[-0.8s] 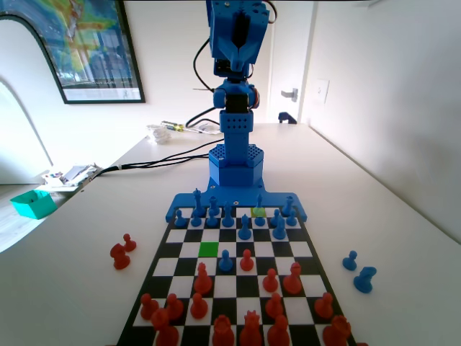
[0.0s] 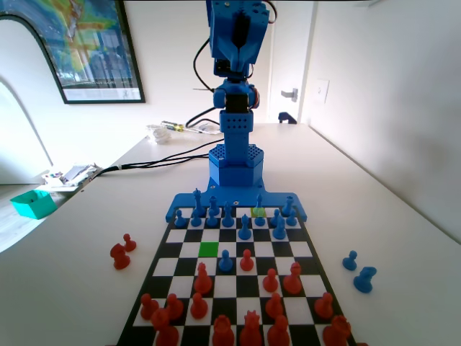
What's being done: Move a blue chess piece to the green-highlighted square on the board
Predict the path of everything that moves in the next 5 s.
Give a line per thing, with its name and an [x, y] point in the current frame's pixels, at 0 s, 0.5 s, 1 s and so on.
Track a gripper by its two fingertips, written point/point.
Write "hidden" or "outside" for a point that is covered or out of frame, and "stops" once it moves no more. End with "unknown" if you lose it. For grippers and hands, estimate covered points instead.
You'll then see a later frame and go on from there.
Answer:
blue chess bishop: [259, 206] [259, 206] [259, 206] [259, 206] [259, 206] [259, 206] [259, 206] [259, 206] [261, 202] [251, 203] [232, 208]
gripper: [234, 88]/[238, 89] [233, 92]/[233, 92] [235, 118]/[235, 118] [255, 166]/[255, 166] [260, 199]/[261, 197] [262, 206]/[266, 198] [259, 210]/[262, 203] [259, 218]/[261, 214] [260, 218]/[261, 217] [268, 208]/[269, 207] [261, 196]/[262, 195]

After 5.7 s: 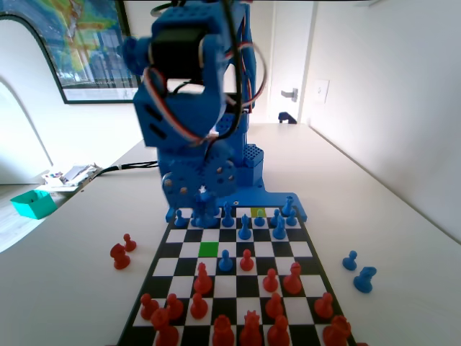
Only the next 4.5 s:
blue chess bishop: [205, 215] [202, 239] [207, 244] stops
gripper: [205, 226]/[208, 226] [200, 253]/[202, 252] [204, 256]/[207, 255] [211, 247]/[222, 243] [193, 201]/[201, 199] [201, 103]/[201, 103] [233, 84]/[233, 84] [234, 98]/[234, 98] [234, 88]/[234, 88] [234, 88]/[234, 88]

